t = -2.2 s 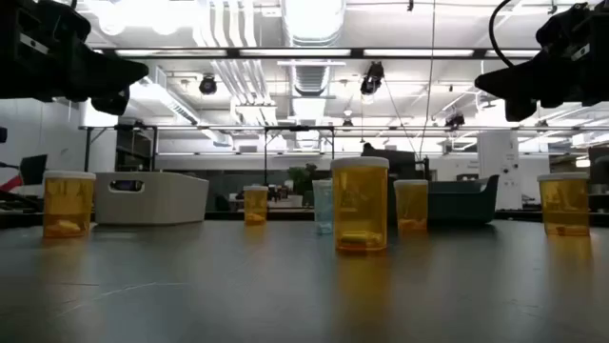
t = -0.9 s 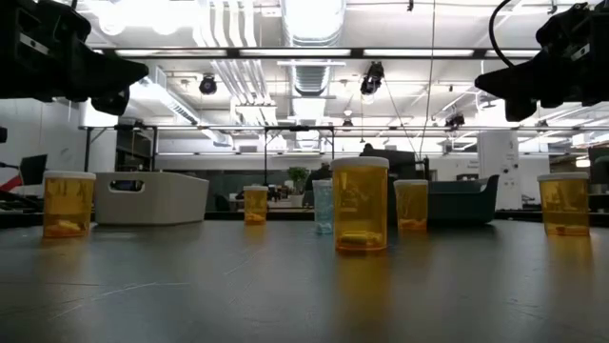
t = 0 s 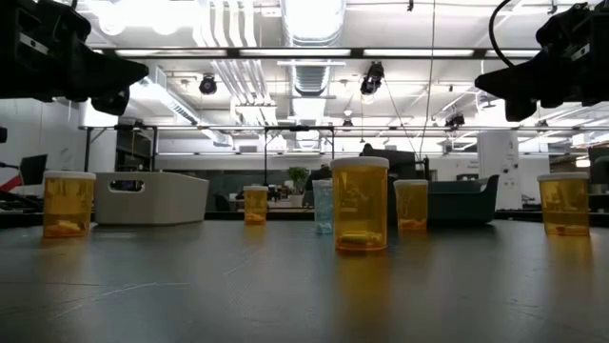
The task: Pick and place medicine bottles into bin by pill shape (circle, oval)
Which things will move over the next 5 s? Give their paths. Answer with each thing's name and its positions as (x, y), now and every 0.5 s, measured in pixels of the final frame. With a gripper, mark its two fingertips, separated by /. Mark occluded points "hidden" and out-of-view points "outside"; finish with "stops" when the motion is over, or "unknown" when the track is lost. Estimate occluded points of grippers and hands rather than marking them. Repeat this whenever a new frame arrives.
left gripper: (147, 72)/(147, 68) (147, 72)/(147, 68) (147, 72)/(147, 68) (148, 71)/(147, 66) (148, 57)/(146, 52) (143, 31)/(141, 25) (127, 6)/(125, 4) (130, 9)/(128, 6) (138, 16)/(136, 11) (143, 20)/(141, 15) (147, 22)/(145, 17)
right gripper: (475, 84)/(477, 79) (475, 84)/(477, 79) (475, 84)/(477, 79) (474, 83)/(476, 78) (472, 76)/(473, 70) (470, 79)/(470, 71) (471, 70)/(472, 62) (472, 48)/(473, 41) (444, 45)/(445, 39) (408, 50)/(407, 45) (363, 44)/(361, 38)

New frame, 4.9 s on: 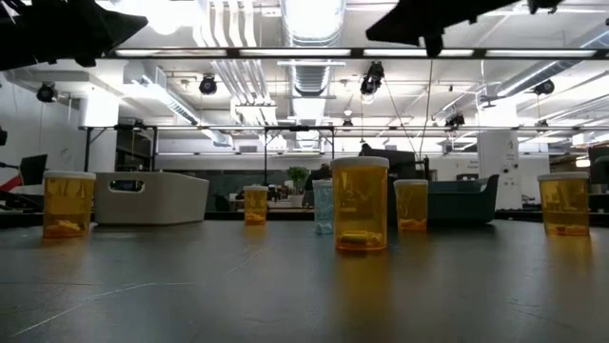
right gripper: (368, 38)/(366, 32) (344, 67)/(342, 61) (338, 95)/(334, 89) (339, 117)/(333, 110) (340, 115)/(331, 103) (329, 105)/(318, 89) (315, 91)/(304, 71) (311, 96)/(301, 79) (315, 115)/(307, 104) (324, 143)/(317, 136) (325, 190)/(322, 180)

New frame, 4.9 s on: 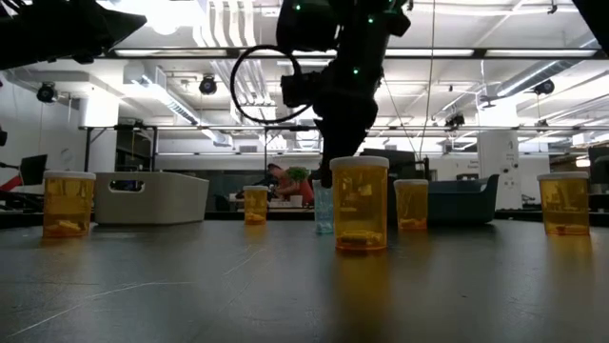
light blue medicine bottle: (327, 207) (327, 207) (328, 203) (334, 170) (351, 139) (371, 160) (390, 182) hidden hidden hidden hidden
right gripper: (326, 188)/(323, 178) (322, 198)/(321, 190) (322, 193)/(321, 186) (330, 160)/(329, 155) (350, 130)/(347, 125) (372, 151)/(369, 147) (393, 173)/(391, 169) (397, 182)/(394, 178) (397, 187)/(392, 184) (395, 180)/(389, 177) (391, 128)/(385, 124)

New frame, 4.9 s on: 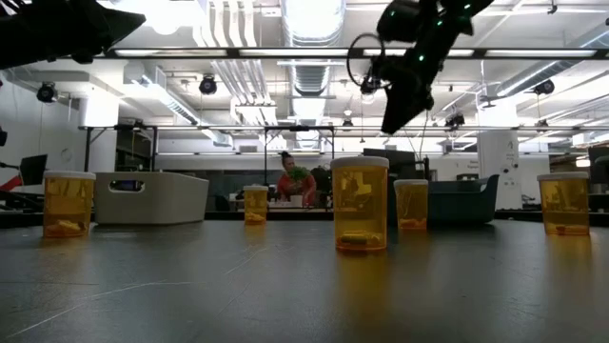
left gripper: (146, 20)/(144, 15) (162, 38)/(160, 33) (176, 50)/(174, 46) (217, 56)/(216, 52) (263, 63)/(262, 60) (286, 86)/(288, 83) (276, 120)/(280, 117) (267, 136)/(271, 134) (258, 151)/(261, 148) (261, 168)/(264, 165) (255, 177)/(269, 176)
right gripper: (389, 134)/(383, 131) (401, 102)/(397, 96) (414, 54)/(412, 50) (427, 36)/(427, 31) (428, 36)/(428, 31) (428, 35)/(429, 30) (428, 36)/(429, 32) (427, 38)/(428, 34) stops

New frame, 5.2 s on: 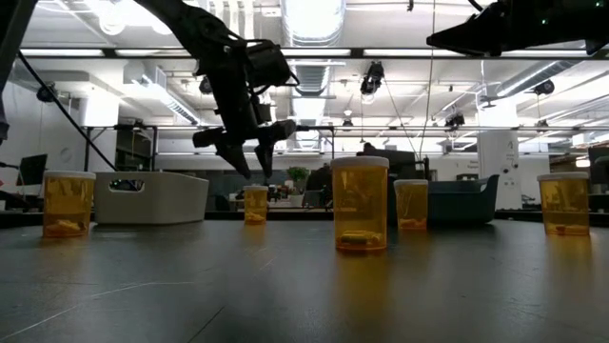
amber medicine bottle with white cap: (255, 205) (255, 205) (256, 205) (258, 205) (259, 205) (259, 205) (260, 205) (263, 197) (253, 163) (202, 139) (187, 150)
left gripper: (248, 178)/(268, 177) (244, 183)/(267, 182) (241, 188)/(266, 186) (244, 188)/(268, 186) (244, 190)/(273, 188) (246, 192)/(277, 190) (249, 192)/(279, 192) (253, 185)/(275, 185) (244, 152)/(265, 151) (193, 128)/(214, 128) (178, 139)/(199, 139)

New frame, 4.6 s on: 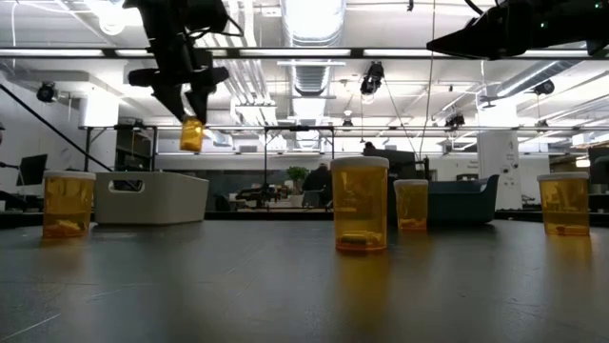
amber medicine bottle with white cap: (191, 134) (186, 153) (180, 172) (175, 188) hidden hidden hidden hidden hidden hidden hidden
left gripper: (183, 123)/(204, 124) (177, 143)/(198, 143) (170, 163)/(192, 163) (165, 182)/(188, 181) (169, 179)/(194, 178) (186, 151)/(207, 148) (201, 118)/(215, 114) (209, 85)/(216, 78) (208, 68)/(215, 58) stops
right gripper: (426, 48)/(427, 43) (426, 48)/(427, 43) (426, 48)/(427, 43) (426, 48)/(427, 43) (426, 48)/(427, 44) (427, 50)/(427, 46) (427, 53)/(428, 45) (428, 52)/(429, 36) (432, 60)/(430, 39) (461, 71)/(449, 49) (530, 59)/(507, 37)

